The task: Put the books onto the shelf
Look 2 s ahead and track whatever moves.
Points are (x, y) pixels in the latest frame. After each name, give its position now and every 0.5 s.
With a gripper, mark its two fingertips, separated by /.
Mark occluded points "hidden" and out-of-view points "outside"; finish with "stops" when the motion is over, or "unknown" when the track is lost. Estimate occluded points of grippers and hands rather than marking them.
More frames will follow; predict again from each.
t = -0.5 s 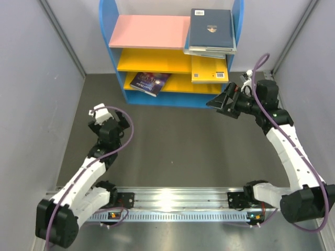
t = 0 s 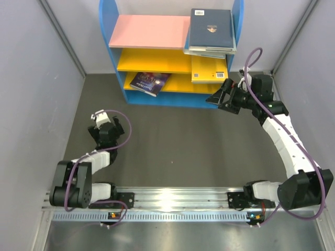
robot's left gripper: (100, 132)/(116, 125) (108, 124)/(124, 121) stops
robot's right gripper: (207, 100)/(218, 106) (216, 102)/(232, 106) (218, 117)/(235, 114) (230, 126)/(247, 124) (233, 118)/(251, 118)

